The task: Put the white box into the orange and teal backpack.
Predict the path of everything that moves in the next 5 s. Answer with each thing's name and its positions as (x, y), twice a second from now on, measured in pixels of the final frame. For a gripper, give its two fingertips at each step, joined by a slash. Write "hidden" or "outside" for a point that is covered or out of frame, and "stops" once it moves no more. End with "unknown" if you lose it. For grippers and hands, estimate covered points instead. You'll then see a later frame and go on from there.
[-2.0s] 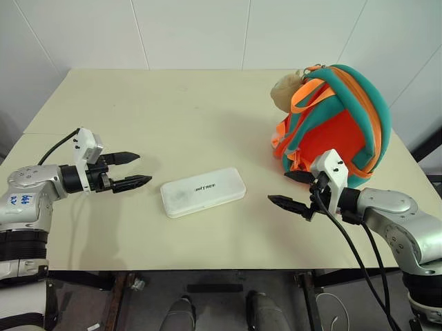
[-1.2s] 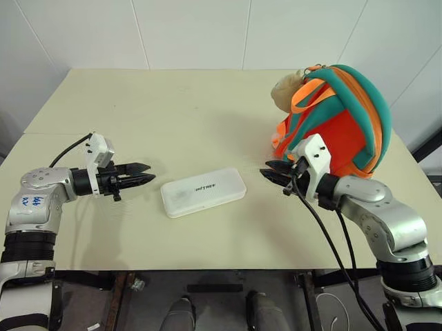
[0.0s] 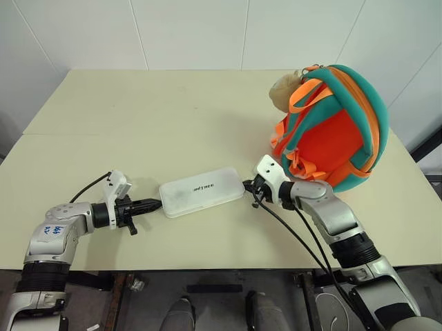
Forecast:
white box: (202, 192) (208, 197) (216, 211) (219, 216) (219, 217) (219, 217) (220, 217) (221, 217) (221, 216) stops
left gripper: (162, 202)/(163, 204) (166, 201)/(166, 203) (172, 211)/(172, 214) (171, 203)/(173, 208) (165, 186)/(171, 193) (167, 193)/(176, 196) (172, 210)/(179, 202) (177, 220)/(185, 206) (178, 218)/(185, 204) (176, 215)/(182, 201) (180, 211)/(185, 199)
right gripper: (243, 182)/(242, 184) (250, 194)/(249, 196) (261, 211)/(260, 213) (270, 211)/(269, 218) (281, 202)/(277, 217) (286, 195)/(277, 219) (284, 194)/(274, 219) (282, 194)/(271, 219) (280, 195)/(269, 220) (278, 196)/(268, 221) (275, 195)/(267, 221)

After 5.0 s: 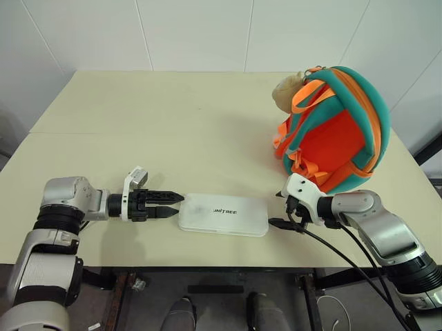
white box: (224, 214) (222, 214) (224, 213) (222, 204) (224, 168) (211, 141) (180, 124) (163, 113) (165, 115) (167, 112) (167, 100)
orange and teal backpack: (333, 128) (333, 128) (333, 128) (333, 128) (333, 128) (334, 123) (321, 125) (280, 140) (266, 156) (268, 169) (270, 170)
beige plush zipper charm: (288, 93) (288, 93) (288, 93) (288, 93) (288, 93) (292, 86) (276, 91) (217, 125) (205, 159) (206, 177) (211, 181)
left gripper: (180, 211)/(185, 199) (190, 213)/(196, 201) (191, 213)/(198, 208) (189, 204)/(195, 199) (189, 177)/(195, 170) (181, 159)/(186, 148) (157, 143)/(160, 132) (143, 132)/(145, 122) (144, 133)/(146, 122) (143, 132)/(147, 121) (134, 128)/(136, 118)
right gripper: (275, 195)/(267, 221) (274, 195)/(266, 220) (275, 194)/(267, 220) (294, 165)/(273, 184) (314, 136)/(287, 146) (298, 108)/(274, 114) (283, 110)/(269, 113) (233, 143)/(229, 146) (239, 182)/(236, 184) (253, 202)/(251, 205) (255, 203)/(252, 205)

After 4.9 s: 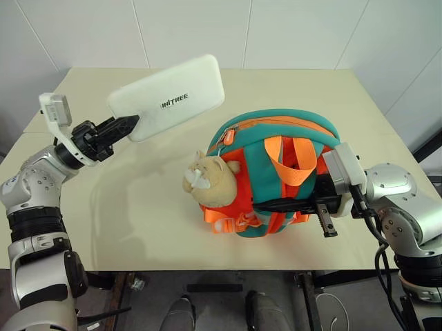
white box: (168, 98) (165, 107) (159, 123) (167, 139) (200, 148) (236, 155) hidden hidden hidden hidden hidden
beige plush zipper charm: (211, 181) (212, 181) (214, 180) (214, 177) (211, 178) (207, 174) (206, 173) (210, 172) (217, 171) (220, 170) (204, 173)
left gripper: (137, 126)/(139, 116) (121, 135)/(124, 127) (114, 141)/(116, 139) (127, 143)/(129, 147) (162, 144)/(162, 154) (200, 146)/(199, 160) (216, 146)/(214, 162) (200, 150)/(198, 173) (204, 156)/(203, 182) (219, 160)/(219, 178) (204, 165)/(204, 179)
right gripper: (256, 203)/(253, 206) (254, 199)/(251, 202) (255, 196)/(252, 199) (254, 193)/(252, 196) (252, 192)/(249, 194) (249, 190)/(247, 192) (247, 188)/(245, 191) (246, 188)/(244, 191) (247, 189)/(244, 191) (248, 188)/(245, 191) (249, 190)/(247, 194)

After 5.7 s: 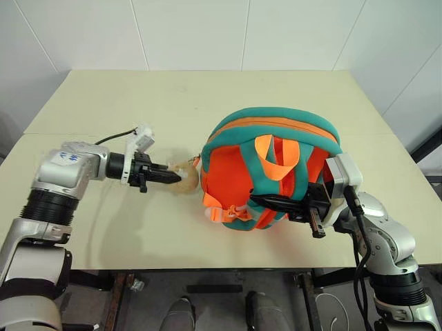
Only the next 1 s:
beige plush zipper charm: (182, 178) (188, 179) (192, 175)
left gripper: (182, 172)/(182, 179) (177, 171)/(181, 182) (166, 164)/(176, 177)
right gripper: (251, 191)/(249, 197) (280, 186)/(275, 203) (317, 180)/(308, 212)

